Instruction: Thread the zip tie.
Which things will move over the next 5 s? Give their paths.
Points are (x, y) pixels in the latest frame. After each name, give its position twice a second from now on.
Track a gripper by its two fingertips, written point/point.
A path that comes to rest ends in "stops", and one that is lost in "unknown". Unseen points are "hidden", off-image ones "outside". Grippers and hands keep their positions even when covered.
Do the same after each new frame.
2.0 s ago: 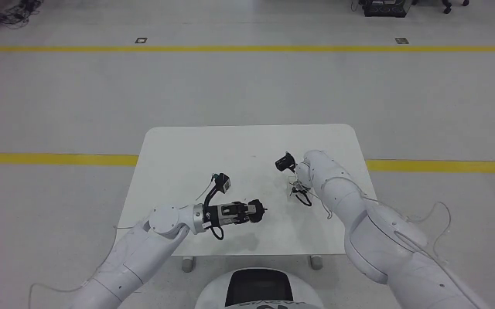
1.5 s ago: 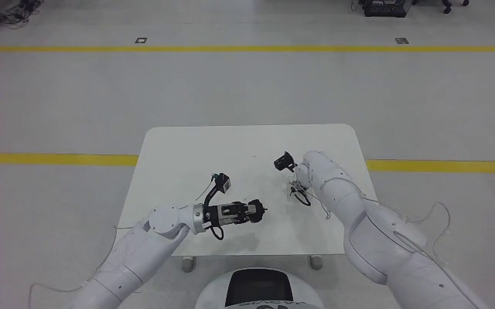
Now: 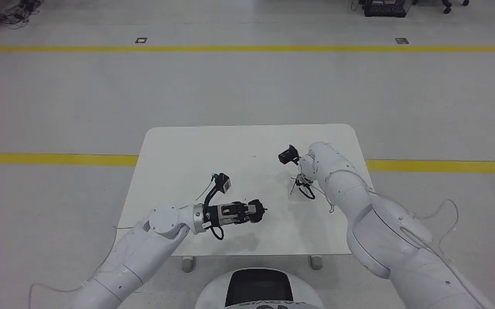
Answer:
black zip tie: (301, 182) (301, 181) (302, 182) (306, 182) (307, 175) (302, 168) (292, 163) (290, 168) (289, 173) (288, 177) (290, 182)
robot's right gripper: (302, 183)/(302, 183) (301, 181)/(301, 181) (303, 184)/(304, 184) (309, 186)/(309, 185) (310, 179)/(310, 178) (303, 171)/(304, 171) (292, 164)/(292, 164) (286, 163)/(286, 163) (287, 165)/(287, 164) (286, 181)/(287, 181) (288, 183)/(288, 183)

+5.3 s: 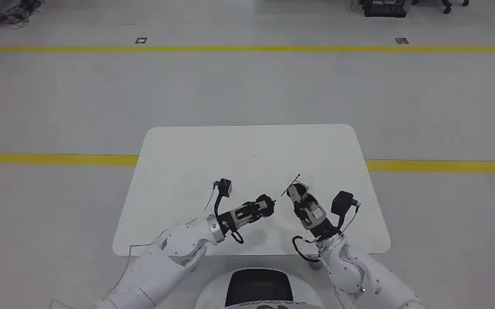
black zip tie: (291, 185) (291, 185) (291, 185) (285, 183) (278, 182) (277, 182) (276, 183) (275, 184) stops
robot's right gripper: (290, 185)/(290, 185) (290, 185)/(290, 185) (290, 185)/(290, 185) (285, 184)/(285, 184) (279, 183)/(279, 183) (277, 182)/(278, 182) (276, 183)/(276, 182) (276, 183)/(276, 183) (273, 185)/(273, 185) (274, 186)/(275, 186) (277, 186)/(277, 186)

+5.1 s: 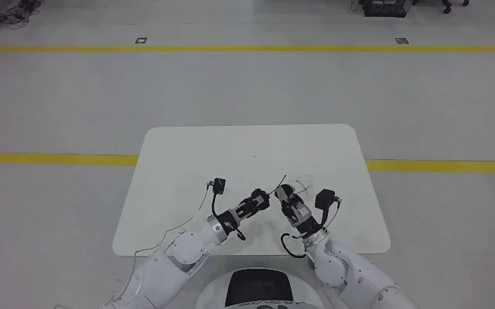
black zip tie: (277, 187) (276, 188) (276, 190) (275, 192) (269, 187) (263, 184) (260, 183) (260, 183) (264, 186) (268, 189) (266, 184)
black zip tie: (261, 200) (261, 200) (261, 200) (261, 200) (256, 195) (252, 192) (248, 192) (248, 194) (251, 197) (255, 201) (256, 198)
robot's left gripper: (266, 195)/(266, 195) (266, 195)/(266, 195) (266, 195)/(266, 195) (266, 195)/(266, 195) (267, 191)/(267, 191) (255, 186)/(255, 186) (252, 186)/(252, 186) (250, 185)/(250, 185) (254, 187)/(254, 187) (262, 197)/(262, 197) (264, 194)/(264, 194)
robot's right gripper: (277, 186)/(278, 186) (275, 188)/(275, 188) (274, 188)/(275, 188) (274, 200)/(290, 190) (271, 203)/(287, 195) (279, 195)/(285, 195) (298, 184)/(289, 197) (324, 200)/(295, 212) (323, 200)/(290, 217) (324, 187)/(286, 215) (323, 186)/(282, 212)

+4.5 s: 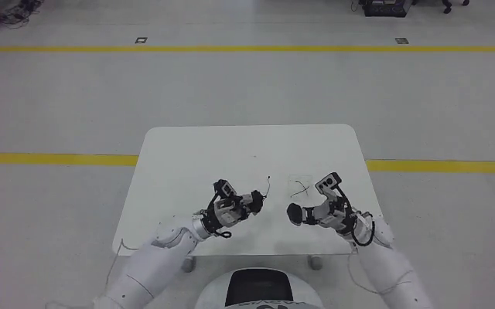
black zip tie: (268, 189) (266, 184) (264, 179) (262, 175) (263, 176) (264, 177) (264, 179) (263, 182) (261, 185) (259, 188) (264, 188)
robot's right gripper: (324, 187)/(286, 215) (323, 186)/(282, 212) (320, 185)/(276, 211) (311, 185)/(269, 211) (293, 186)/(271, 199) (286, 188)/(267, 200) (284, 190)/(269, 199) (280, 190)/(272, 195) (278, 191)/(273, 194) (276, 193)/(275, 193) (276, 195)/(275, 195)

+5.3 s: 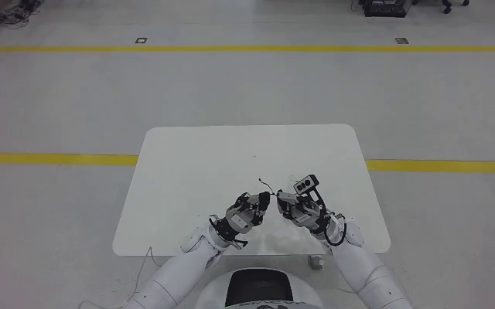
black zip tie: (270, 188) (273, 192) (274, 193) (275, 194) (275, 195) (276, 196) (277, 197) stops

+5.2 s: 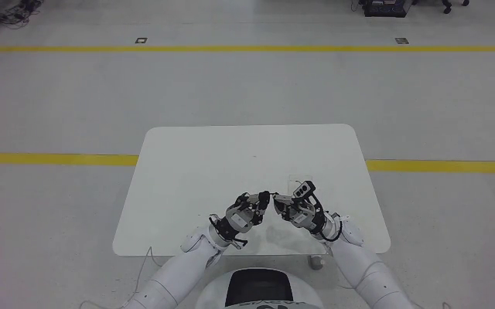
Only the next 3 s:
robot's right gripper: (273, 197)/(273, 198) (273, 198)/(272, 198) (272, 198)/(272, 199) (272, 200)/(271, 201) (298, 182)/(271, 208) (322, 180)/(290, 200) (319, 185)/(289, 204)

